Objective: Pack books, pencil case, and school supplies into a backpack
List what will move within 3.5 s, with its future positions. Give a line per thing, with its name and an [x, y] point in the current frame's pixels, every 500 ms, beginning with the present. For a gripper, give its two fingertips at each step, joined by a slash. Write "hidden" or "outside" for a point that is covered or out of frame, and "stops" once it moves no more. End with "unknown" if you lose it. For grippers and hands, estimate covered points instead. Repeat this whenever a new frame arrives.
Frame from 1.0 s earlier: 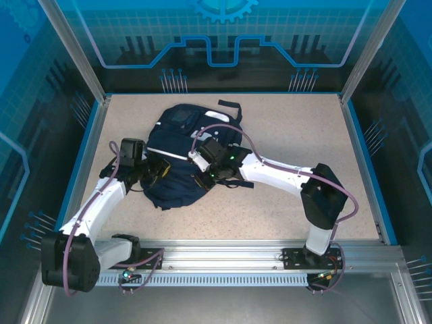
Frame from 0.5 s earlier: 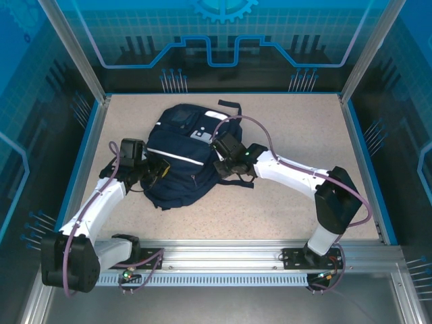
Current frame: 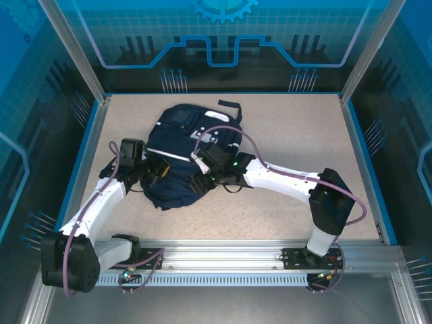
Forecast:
navy blue backpack: [190, 154] [190, 154] [195, 155] [204, 157] [213, 159] stops
left gripper: [167, 169]/[156, 180] [167, 169]/[156, 180] [166, 164]/[155, 170] [164, 155]/[154, 154] [163, 146]/[153, 138] [153, 153]/[124, 158] [156, 156]/[140, 156] [161, 157]/[159, 149]
right gripper: [198, 192]/[192, 182] [200, 191]/[195, 182] [211, 184]/[208, 174] [230, 173]/[227, 162] [248, 162]/[247, 149] [281, 160]/[307, 159] [287, 161]/[302, 156] [280, 161]/[280, 151]

